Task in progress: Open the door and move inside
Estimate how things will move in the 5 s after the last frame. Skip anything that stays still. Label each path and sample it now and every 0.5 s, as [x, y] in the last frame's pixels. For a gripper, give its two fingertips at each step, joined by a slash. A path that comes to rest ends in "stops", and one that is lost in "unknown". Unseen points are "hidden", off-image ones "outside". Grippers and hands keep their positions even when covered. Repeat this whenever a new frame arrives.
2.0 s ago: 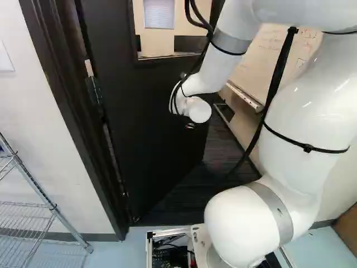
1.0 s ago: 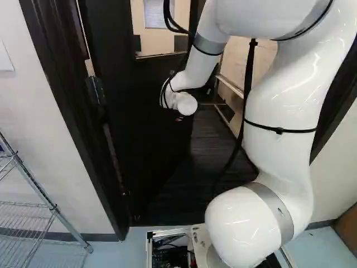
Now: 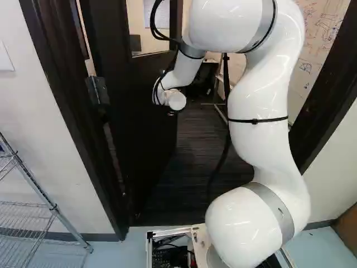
dark door with window: [137, 86] [133, 85] [130, 85] [126, 85] [123, 84] [119, 84] [115, 84] [111, 84] stops
robot's right gripper: [159, 88]/[178, 91] [153, 87]/[172, 89] [148, 88]/[166, 88] [143, 89]/[161, 88] [137, 90]/[156, 88] [132, 92]/[151, 89] [128, 93]/[146, 89] [124, 95]/[142, 90] [125, 95]/[143, 90] [132, 95]/[150, 90] [139, 96]/[157, 91]

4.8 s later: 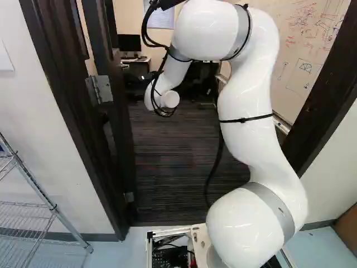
robot's right gripper: [136, 95]/[154, 91] [144, 96]/[162, 91] [151, 96]/[170, 92] [160, 98]/[179, 94] [166, 99]/[186, 97] [170, 103]/[191, 101] [171, 104]/[192, 102] [175, 107]/[197, 106] [180, 114]/[203, 113] [184, 119]/[207, 118] [185, 121]/[209, 120]

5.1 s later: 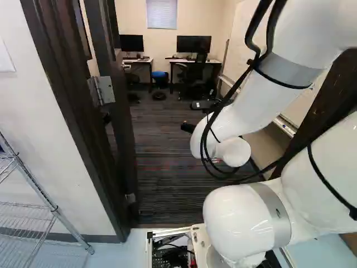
dark door with window: [113, 86] [108, 91] [100, 97] [93, 102] [82, 110] [67, 121] [56, 130] [50, 137] [46, 143] [41, 151] [34, 168]

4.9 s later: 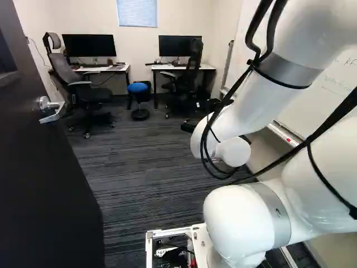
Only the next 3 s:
dark door with window: [35, 162] [31, 188] [29, 209] [29, 218] [32, 219] [31, 230] [20, 247]

